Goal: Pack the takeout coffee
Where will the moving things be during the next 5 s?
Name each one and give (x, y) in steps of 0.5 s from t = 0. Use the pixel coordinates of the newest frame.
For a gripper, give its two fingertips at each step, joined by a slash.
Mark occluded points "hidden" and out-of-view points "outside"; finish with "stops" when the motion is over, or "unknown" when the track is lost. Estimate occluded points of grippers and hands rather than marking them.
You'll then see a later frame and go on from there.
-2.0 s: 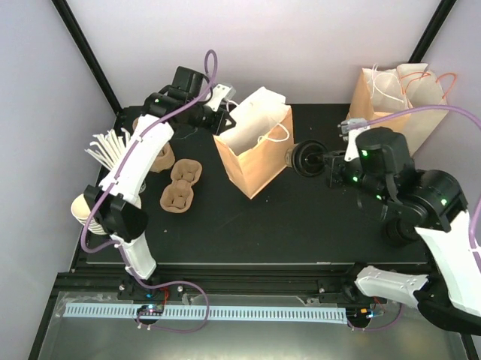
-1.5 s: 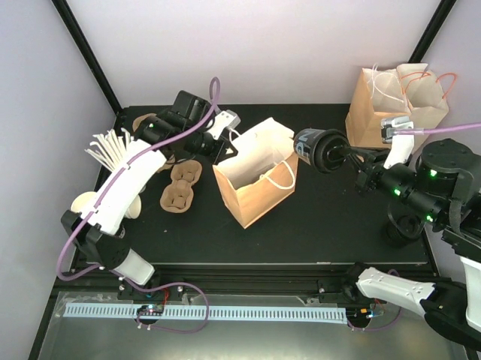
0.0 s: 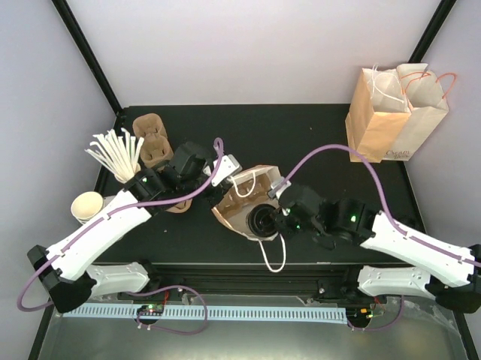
brown paper bag with white handles: (249, 202) (253, 208) (256, 213) (257, 213) (257, 211) (261, 212) (265, 211) (266, 210) (269, 214) (272, 223) (274, 227)
black lidded coffee cup: (262, 219) (260, 217) (259, 215) (252, 218) (243, 223) (247, 222) (252, 216) (254, 213) (252, 218) (252, 228) (252, 230)
left gripper: (229, 196)/(226, 200) (231, 205)/(228, 209) (233, 214)/(230, 219) (237, 214)/(234, 218) (242, 211)/(239, 215) (244, 212)/(241, 217) (248, 211)/(245, 215) (250, 210)/(247, 214) (250, 215)/(247, 219) (250, 224)/(247, 230) (254, 226)/(249, 238)
right gripper: (267, 214)/(264, 224) (266, 213)/(260, 222) (265, 213)/(256, 219) (258, 218)/(249, 224) (249, 223)/(241, 229) (251, 221)/(244, 228) (256, 215)/(249, 222) (257, 212)/(249, 219) (257, 218)/(249, 225) (258, 227)/(250, 236) (258, 229)/(250, 236)

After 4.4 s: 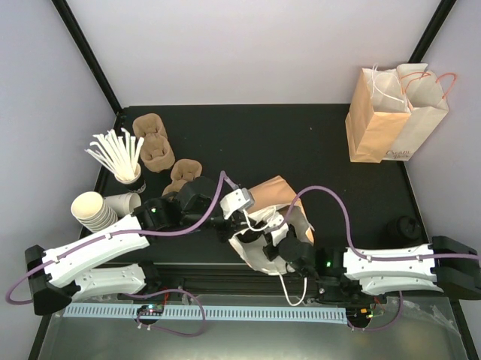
brown paper bag with white handles: (272, 223) (274, 227) (271, 227) (264, 229) (262, 230) (260, 231) (254, 228) (246, 224) (243, 210) (241, 192) (240, 186)
black lidded coffee cup: (252, 227) (253, 230) (251, 230) (246, 233) (243, 234) (240, 234) (232, 227) hidden (228, 218) (227, 206) (225, 200)
brown pulp cup carrier: hidden hidden hidden hidden hidden hidden (254, 215) (248, 212) (245, 207) hidden hidden
left gripper: (249, 223)/(246, 228) (258, 230)/(254, 241) (227, 199)/(217, 214) (238, 188)/(231, 199) (244, 188)/(239, 195) (244, 191)/(238, 198) (237, 195)/(231, 201) (230, 192)/(224, 198) (225, 183)/(221, 189) (216, 164)/(213, 171) (215, 156)/(214, 165)
right gripper: (258, 227)/(250, 236) (259, 229)/(250, 236) (256, 229)/(248, 236) (250, 232)/(242, 239) (247, 233)/(239, 241) (245, 233)/(237, 241) (236, 224)/(228, 232) (230, 222)/(223, 229) (229, 216)/(223, 224) (226, 203)/(228, 212) (222, 197)/(227, 206)

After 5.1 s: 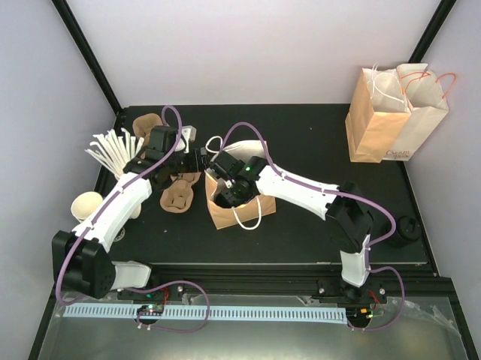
brown paper bag with white handles: (240, 186) (240, 186) (243, 187) (246, 190) (252, 188) (258, 184) (265, 173) (269, 170) (281, 178) (285, 179) (288, 180)
black lidded coffee cup: (225, 200) (225, 200) (228, 200) (233, 200) (237, 198) (243, 193) hidden hidden hidden hidden hidden
brown pulp cup carrier: hidden hidden (245, 198) (248, 198) (253, 196) (262, 194) hidden hidden (284, 188) stops
left gripper: (216, 155)/(216, 164) (216, 159)/(215, 168) (213, 163)/(212, 172) (211, 165)/(210, 175) (207, 163)/(204, 178) (216, 169)/(207, 184) (227, 158)/(218, 169) (219, 152)/(213, 165) (222, 162)/(216, 174) (242, 161)/(235, 175) (238, 182)/(232, 195)
right gripper: (221, 196)/(226, 205) (221, 196)/(226, 205) (226, 196)/(232, 204) (227, 194)/(238, 205) (233, 186)/(244, 202) (234, 184)/(245, 202) (233, 182)/(245, 202) (290, 141)/(291, 161) (292, 138)/(294, 156) (300, 134)/(302, 155) (305, 155)/(308, 173)

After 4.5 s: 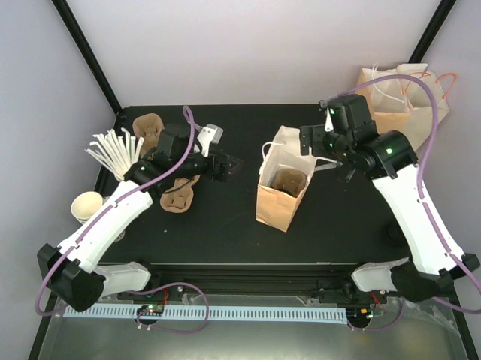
brown paper bag with white handles: (286, 179) (288, 180) (291, 180) (293, 180) (293, 180) (292, 180) (291, 179) (284, 175) (273, 164) (271, 151) (280, 155)
brown pulp cup carrier: (286, 188) (286, 188) (287, 188) (288, 188) (288, 188) (288, 188) (287, 188) (281, 185) (273, 182) hidden (278, 166)
left gripper: (243, 161)/(237, 175) (238, 184)/(232, 196) (232, 206)/(228, 218) (241, 220)/(237, 231) (249, 226)/(246, 235) (258, 231)/(255, 239) (260, 229)/(257, 237) (259, 218)/(257, 226) (256, 203)/(255, 210) (254, 191)/(253, 198) (248, 195)/(247, 204)
right gripper: (301, 134)/(302, 155) (305, 156)/(308, 174) (309, 178)/(315, 194) (310, 195)/(314, 212) (302, 212)/(305, 226) (294, 229)/(297, 241) (296, 226)/(298, 236) (295, 212)/(297, 222) (285, 199)/(288, 207) (281, 187)/(284, 196) (289, 188)/(291, 199)

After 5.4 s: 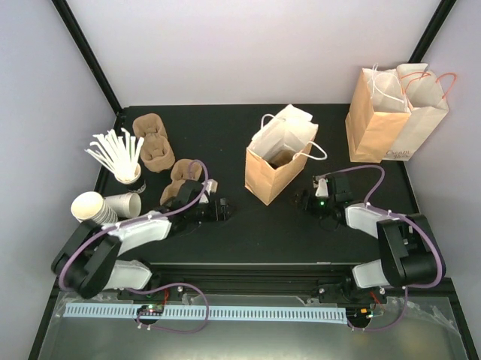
left gripper: (236, 205)/(234, 215) (219, 202)/(219, 212) (201, 193)/(202, 204) (172, 161)/(176, 173) (163, 177)/(159, 186) (159, 189)/(150, 196) (149, 170)/(143, 183) (119, 165)/(114, 180) (116, 169)/(111, 183) (119, 177)/(111, 190) (118, 183)/(109, 196)
right gripper: (293, 195)/(294, 206) (294, 198)/(294, 210) (295, 210)/(295, 222) (294, 216)/(294, 227) (293, 219)/(293, 229) stops

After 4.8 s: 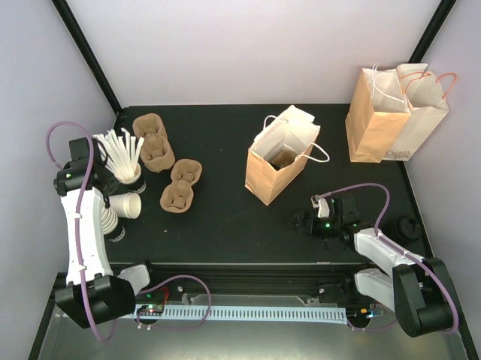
stack of black cups with white rims: (97, 215) (97, 215) (101, 214) (100, 215) (107, 221) (120, 225) (128, 226) (131, 227) (131, 227) (130, 225) (127, 221)
left gripper: (119, 183)/(110, 195) (117, 184)/(108, 196) (115, 183)/(106, 196) (113, 182)/(104, 196) (122, 189)/(112, 203) (138, 196)/(124, 210) (147, 199)/(132, 212) (149, 201)/(134, 214) (150, 201)/(135, 214) (147, 200)/(132, 213) (143, 199)/(129, 211)
right gripper: (290, 216)/(290, 227) (290, 216)/(290, 227) (290, 216)/(290, 227) (287, 218)/(288, 229) (259, 231)/(266, 227) (216, 240)/(228, 217) (180, 236)/(194, 207) (159, 230)/(173, 200) (144, 226)/(155, 196) (134, 226)/(146, 199) (126, 225)/(139, 201)

